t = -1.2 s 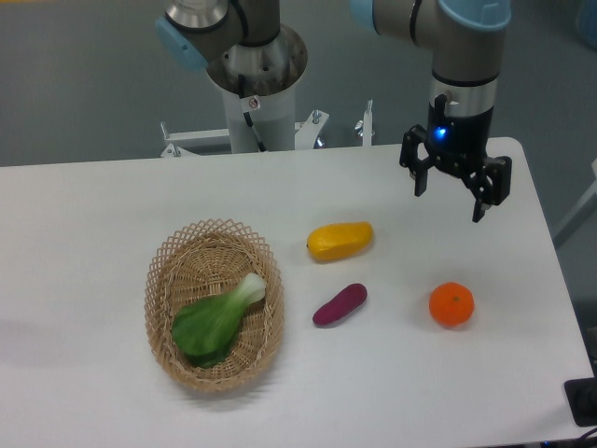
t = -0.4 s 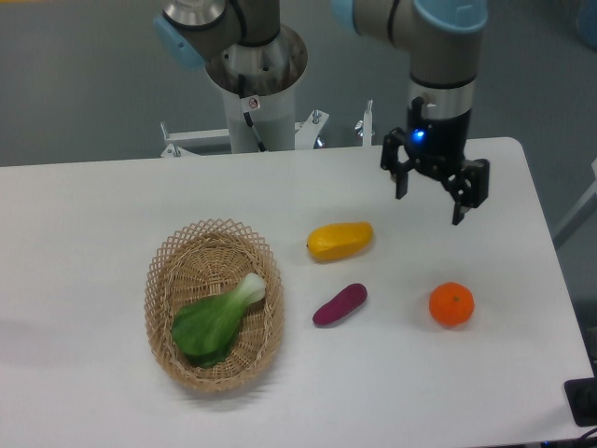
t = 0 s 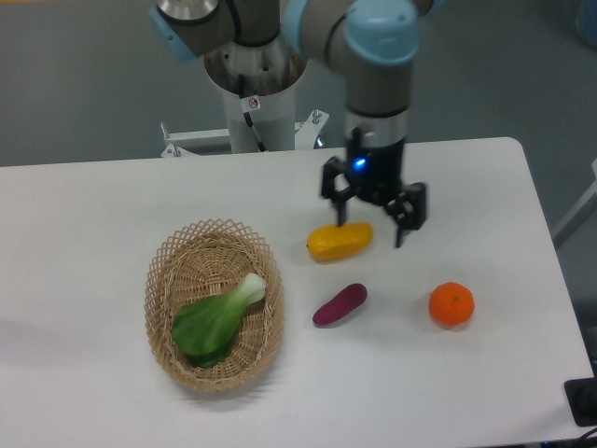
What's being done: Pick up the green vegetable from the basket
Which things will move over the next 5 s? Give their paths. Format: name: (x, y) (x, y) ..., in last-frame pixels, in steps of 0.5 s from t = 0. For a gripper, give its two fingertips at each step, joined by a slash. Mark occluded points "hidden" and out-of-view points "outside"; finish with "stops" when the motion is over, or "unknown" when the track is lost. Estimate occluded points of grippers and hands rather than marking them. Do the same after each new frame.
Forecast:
green bok choy: (215, 322) (215, 322) (215, 322) (215, 322) (215, 322) (215, 322) (213, 322) (220, 324) (238, 330) (281, 333) (322, 322)
gripper: (399, 242)/(346, 223) (319, 278)/(270, 255) (285, 278)/(242, 252) (256, 292)/(219, 263) (257, 298)/(221, 270) (258, 302)/(222, 274) (250, 299)/(230, 282) (248, 298)/(235, 288) (265, 299)/(251, 290) (320, 299)/(303, 291) (395, 278)/(378, 270)

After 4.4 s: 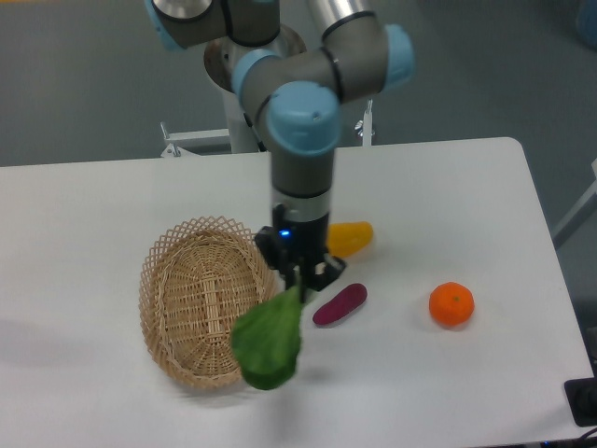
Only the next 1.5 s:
green bok choy: (271, 336) (312, 324) (354, 312) (395, 301)
gripper: (302, 297)/(286, 289) (380, 285)/(363, 277) (429, 265)/(411, 257) (427, 267)/(410, 259)

